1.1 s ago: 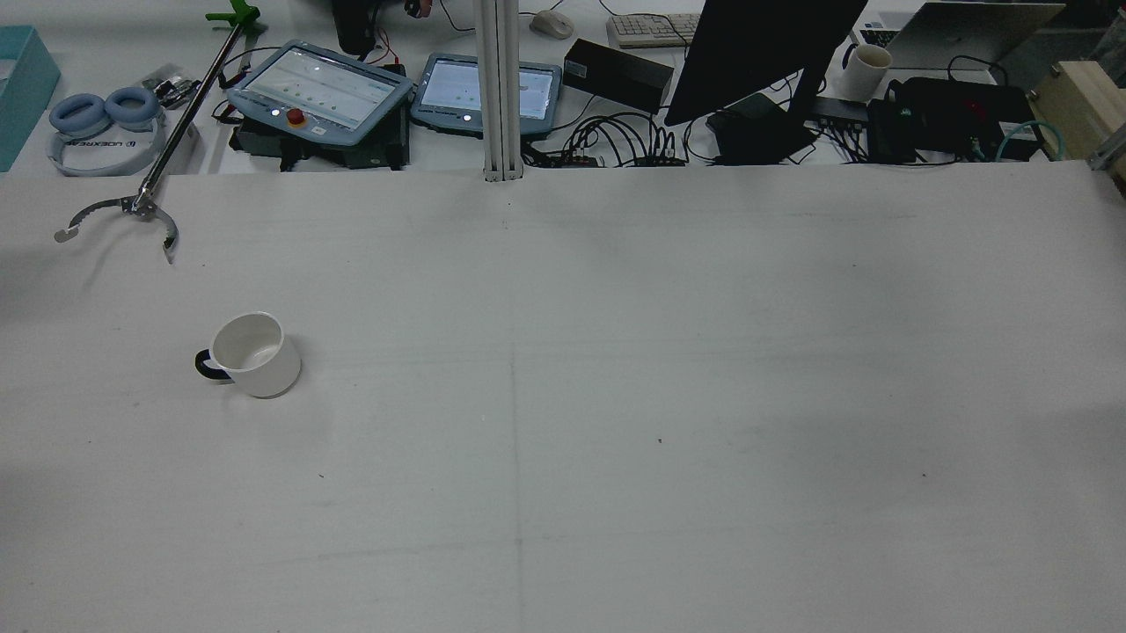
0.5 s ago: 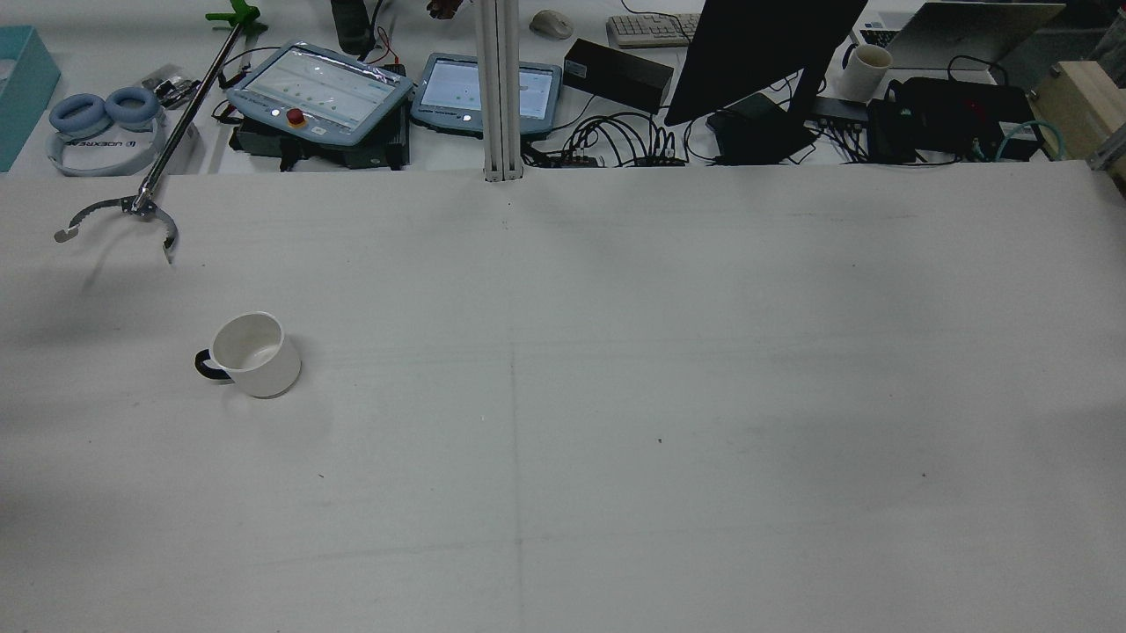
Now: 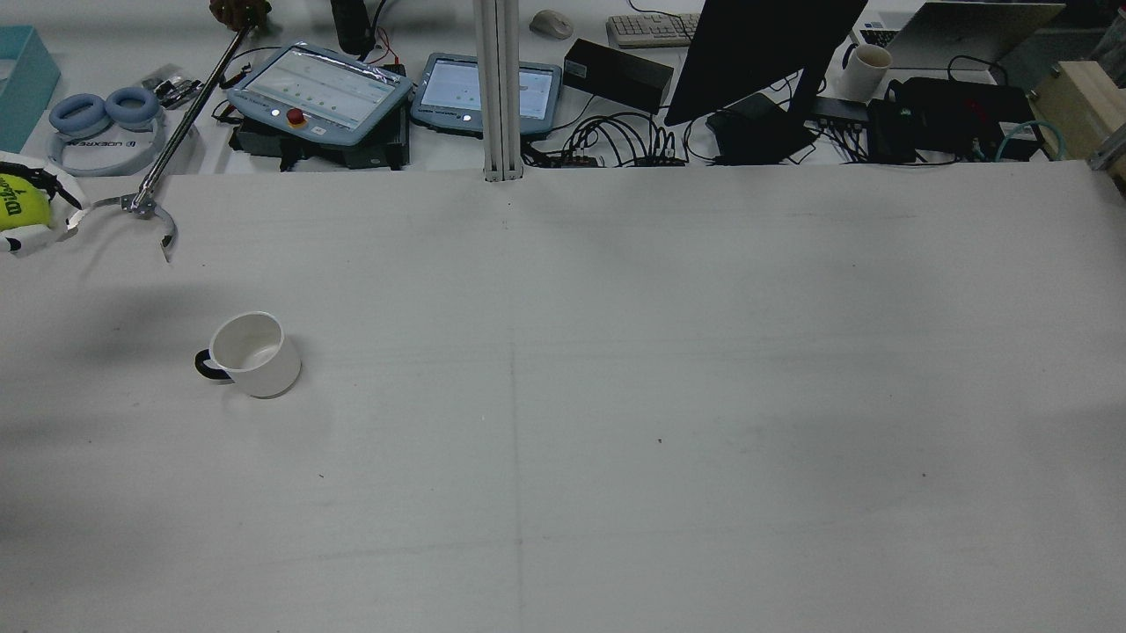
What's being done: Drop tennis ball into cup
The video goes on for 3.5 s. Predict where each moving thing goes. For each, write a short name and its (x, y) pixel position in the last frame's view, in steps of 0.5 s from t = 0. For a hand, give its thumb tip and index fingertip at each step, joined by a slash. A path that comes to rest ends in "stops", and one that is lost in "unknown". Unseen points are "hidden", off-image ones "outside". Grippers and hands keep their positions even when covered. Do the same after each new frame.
yellow tennis ball: (12, 206) (79, 245) (112, 260) (144, 275) (173, 286) (184, 282) (205, 298) (246, 343)
metal reacher grabber tool: (172, 141) (36, 16) (58, 26) (81, 36) (99, 44) stops
black and white robot hand: (48, 234)/(70, 227) (119, 270)/(123, 259) (150, 284)/(152, 280) (181, 298)/(181, 301) (208, 308)/(207, 313) (217, 301)/(224, 281) (220, 293)/(236, 242) (218, 284)/(237, 232)
human hand: (253, 25)/(236, 30) outside outside outside (273, 28)/(262, 28) stops

